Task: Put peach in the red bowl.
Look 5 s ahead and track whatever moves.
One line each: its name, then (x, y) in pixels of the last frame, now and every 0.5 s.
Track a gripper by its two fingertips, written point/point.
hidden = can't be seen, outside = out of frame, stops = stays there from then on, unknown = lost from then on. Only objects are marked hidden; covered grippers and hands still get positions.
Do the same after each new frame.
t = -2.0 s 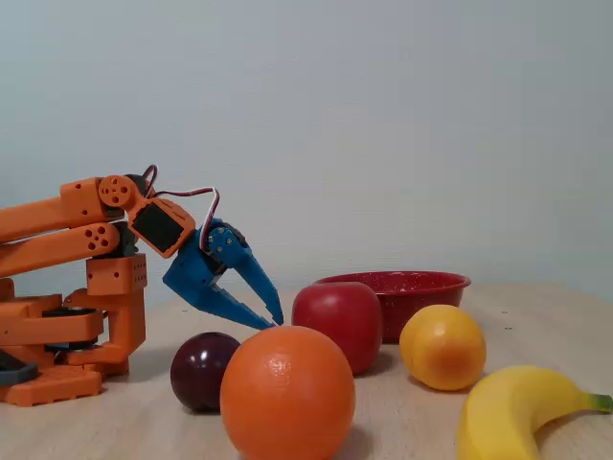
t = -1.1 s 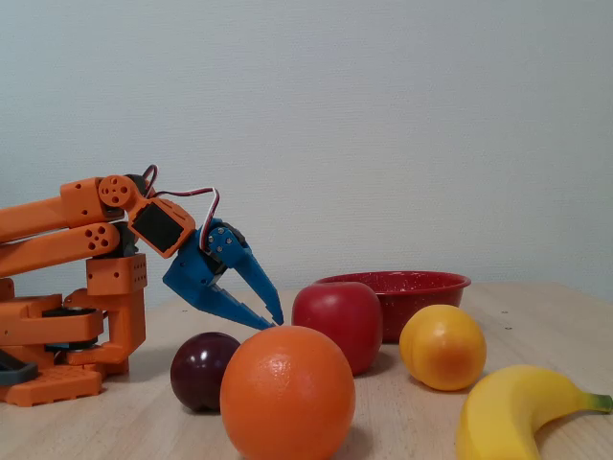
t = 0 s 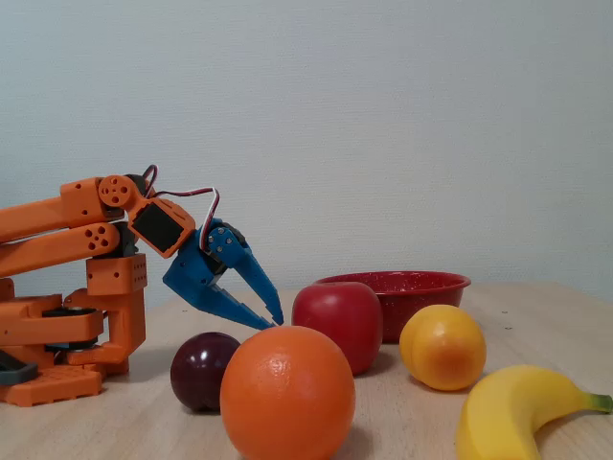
gripper: (267, 369)/(267, 369) (277, 356)/(277, 356) (228, 309)/(228, 309) (219, 233)/(219, 233) (264, 211)/(264, 211) (340, 259)/(413, 247) (356, 266)/(429, 254) (357, 286)/(436, 279) (358, 310)/(437, 306) (366, 319)/(447, 315) (379, 334)/(471, 326)

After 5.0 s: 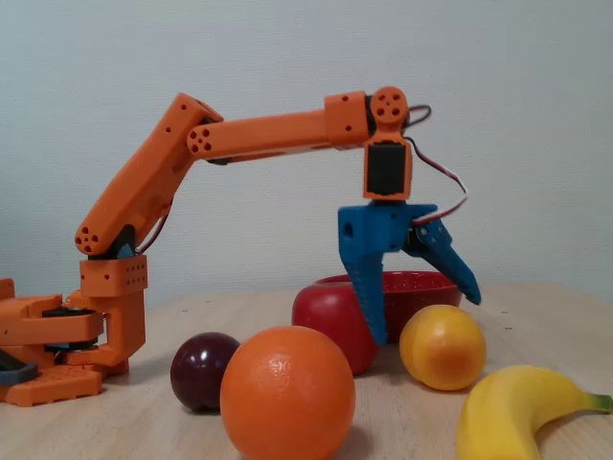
yellow-orange peach: (443, 348) (443, 348) (443, 348) (443, 348) (443, 348) (443, 348) (443, 348) (443, 348) (443, 348) (443, 317) (429, 245)
gripper: (379, 334)/(471, 326) (393, 343)/(484, 332) (404, 355)/(495, 341) (403, 368)/(492, 354) (402, 376)/(491, 362) (405, 380)/(489, 364) (409, 384)/(478, 370) (411, 385)/(473, 370) (414, 385)/(474, 368) (409, 373)/(470, 358) (419, 269)/(485, 244)

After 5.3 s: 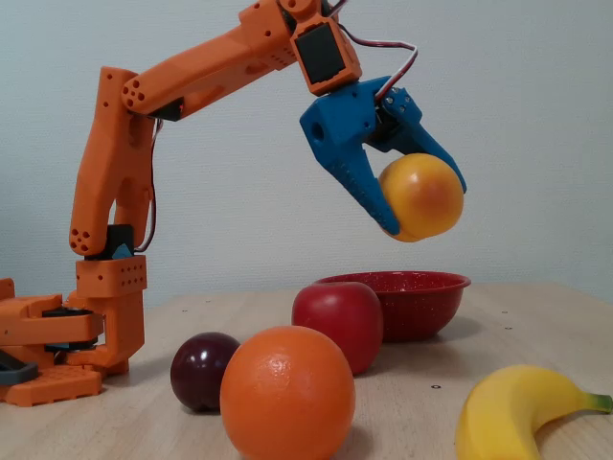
yellow-orange peach: (420, 197) (406, 199) (393, 201) (379, 203) (384, 259) (379, 282) (383, 296) (395, 298) stops
gripper: (398, 231)/(463, 205) (410, 194)/(452, 162) (393, 193)/(412, 162) (380, 229)/(399, 202) (384, 281)/(407, 259) (375, 311)/(398, 294) (368, 309)/(387, 290) (370, 295)/(390, 274) (389, 235)/(397, 222) (372, 197)/(372, 197) (336, 182)/(336, 182)

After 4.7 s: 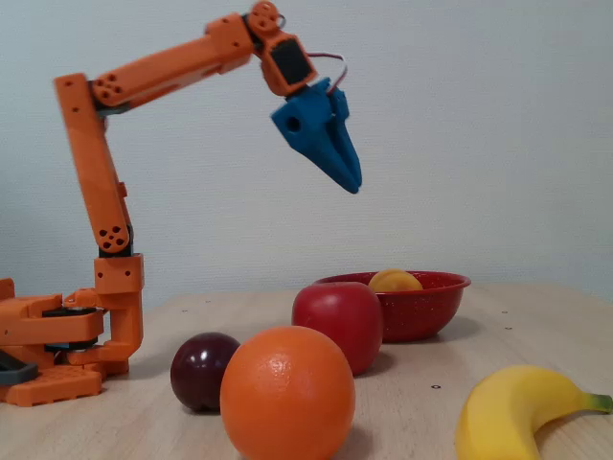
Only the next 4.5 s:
gripper: (358, 194)/(358, 194) (315, 183)/(315, 183) (255, 206)/(255, 206) (229, 269)/(229, 269) (248, 352)/(248, 352) (257, 374)/(257, 374) stops

